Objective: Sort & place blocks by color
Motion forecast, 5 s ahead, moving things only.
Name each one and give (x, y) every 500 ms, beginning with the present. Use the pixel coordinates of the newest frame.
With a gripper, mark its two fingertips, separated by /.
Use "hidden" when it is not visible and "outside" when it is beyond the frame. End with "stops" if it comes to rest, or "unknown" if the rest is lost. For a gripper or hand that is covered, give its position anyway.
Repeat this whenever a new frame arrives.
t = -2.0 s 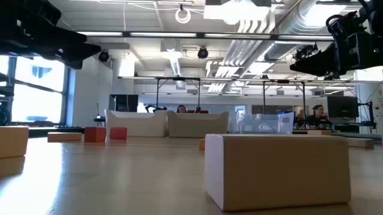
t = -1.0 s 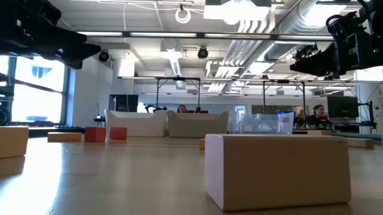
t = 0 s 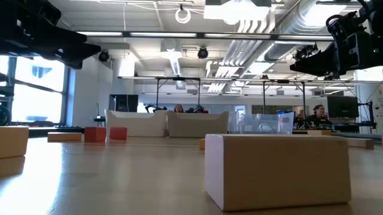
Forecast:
robot's left gripper: (100, 48)/(87, 38) (100, 48)/(87, 38) (100, 48)/(87, 38) (100, 48)/(87, 38) (100, 48)/(87, 38) (100, 48)/(87, 38) (100, 48)/(87, 38) (100, 48)/(87, 38) (101, 48)/(89, 39) (101, 52)/(90, 37) (103, 46)/(93, 30)
robot's right gripper: (295, 65)/(290, 68) (295, 65)/(290, 68) (295, 65)/(290, 68) (295, 65)/(290, 68) (295, 65)/(290, 68) (295, 65)/(290, 68) (295, 65)/(290, 68) (295, 65)/(290, 68) (294, 64)/(290, 69) (294, 61)/(290, 70) (294, 48)/(290, 61)

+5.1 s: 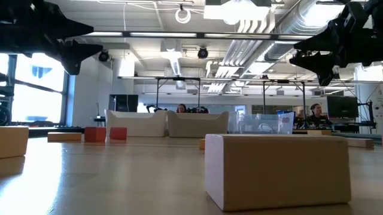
yellowish wooden block: (319, 134) (319, 134) (319, 134) (319, 134) (319, 134) (319, 134) (318, 134) (315, 133) (271, 104) (255, 89) (262, 93)
robot's left gripper: (103, 47)/(94, 30) (103, 46)/(94, 30) (103, 51)/(95, 36) (104, 55)/(99, 40) (104, 55)/(99, 40) (104, 56)/(99, 41) (104, 56)/(99, 42) (104, 57)/(99, 42) (104, 57)/(99, 43) (105, 58)/(102, 45) (105, 56)/(106, 45)
robot's right gripper: (292, 48)/(289, 61) (291, 35)/(288, 51) (291, 41)/(294, 57) (288, 72)/(298, 84) (300, 101)/(313, 109) (305, 120)/(321, 124) (313, 140)/(329, 141) (312, 142)/(319, 143) (262, 106)/(267, 108) (249, 91)/(255, 92) (259, 100)/(265, 100)

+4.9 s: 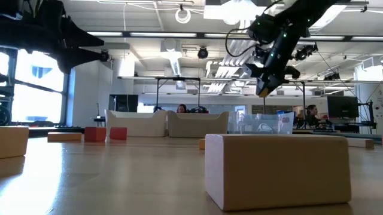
yellowish wooden block: (262, 91) (264, 99) (263, 113) (264, 115) (265, 116) (262, 128) (261, 131) stops
red block: (95, 134) (95, 134) (95, 134) (95, 134) (95, 134) (95, 134) (95, 134) (96, 134) (96, 134) (104, 125) (122, 93)
robot's left gripper: (104, 55)/(105, 44) (105, 71)/(112, 61) (92, 88)/(103, 80) (79, 109)/(93, 104) (84, 119)/(98, 115) (84, 127)/(98, 124) (87, 132)/(101, 131) (92, 135)/(105, 134) (96, 134)/(101, 134) (105, 126)/(110, 125) (124, 94)/(129, 91)
robot's right gripper: (258, 96)/(263, 96) (259, 102)/(264, 103) (259, 118)/(265, 118) (259, 120)/(265, 120) (261, 121)/(267, 121) (255, 117)/(264, 118) (245, 107)/(254, 109) (243, 100)/(252, 101) (242, 100)/(251, 100) (239, 98)/(247, 98) (238, 97)/(246, 99)

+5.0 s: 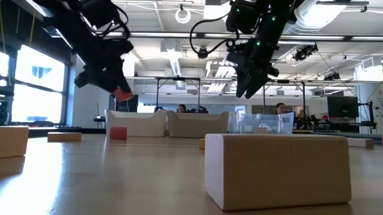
red block: (122, 93) (129, 85) (130, 96) hidden hidden hidden hidden hidden hidden hidden hidden
robot's left gripper: (124, 94)/(129, 91) (130, 84)/(135, 82) (133, 97)/(137, 95) (129, 104)/(133, 103) (135, 96)/(139, 94) (131, 98)/(139, 95) (139, 96)/(145, 91) stops
robot's right gripper: (238, 97)/(246, 99) (244, 99)/(252, 102) (270, 105)/(279, 105) (300, 104)/(307, 100) (308, 100)/(315, 95) (306, 102)/(314, 96) (306, 102)/(311, 96) (330, 114)/(333, 107) (326, 103)/(331, 99) (318, 108)/(327, 107) (323, 128)/(333, 128)

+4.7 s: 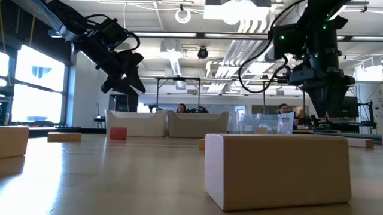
long pale wooden block: (348, 142) (348, 142) (348, 142) (335, 139) (300, 123) (266, 98) (249, 85) (247, 90) (249, 109) (251, 115) (254, 125)
robot's left gripper: (139, 96)/(145, 92) (139, 96)/(145, 92) (139, 96)/(145, 92) (139, 96)/(145, 92) (142, 96)/(147, 92) (141, 96)/(147, 93) (138, 95)/(144, 94) (134, 94)/(142, 93) (124, 103)/(132, 101) (131, 103)/(139, 99) (140, 101)/(145, 97)
robot's right gripper: (322, 118)/(332, 118) (321, 132)/(332, 132) (323, 141)/(335, 140) (329, 148)/(335, 148) (288, 123)/(293, 123) (254, 95)/(258, 95) (244, 83)/(247, 82) (240, 93)/(242, 92) (243, 110)/(244, 108) (246, 115)/(248, 113) (248, 116)/(251, 113)

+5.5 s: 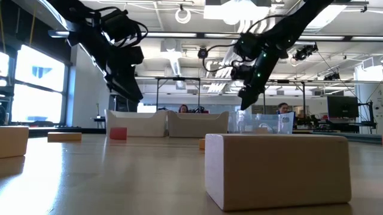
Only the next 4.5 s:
red block: (119, 133) (119, 133) (119, 133) (119, 133) (119, 133) (119, 133) (115, 133) (107, 133) (105, 133) (114, 119)
robot's left gripper: (139, 103)/(142, 99) (136, 105)/(130, 106) (136, 103)/(125, 109) (136, 103)/(123, 111) (138, 119)/(125, 127) (133, 132)/(119, 140) (122, 139)/(116, 142) (119, 141)/(118, 141) (124, 138)/(124, 138) (132, 121)/(132, 121)
robot's right gripper: (242, 110)/(245, 105) (234, 90)/(239, 88) (231, 88)/(236, 86) (232, 88)/(236, 86) (232, 88)/(236, 86) (232, 88)/(236, 86) (233, 89)/(236, 86) (239, 91)/(243, 87) (245, 93)/(248, 89) (247, 93)/(251, 89)

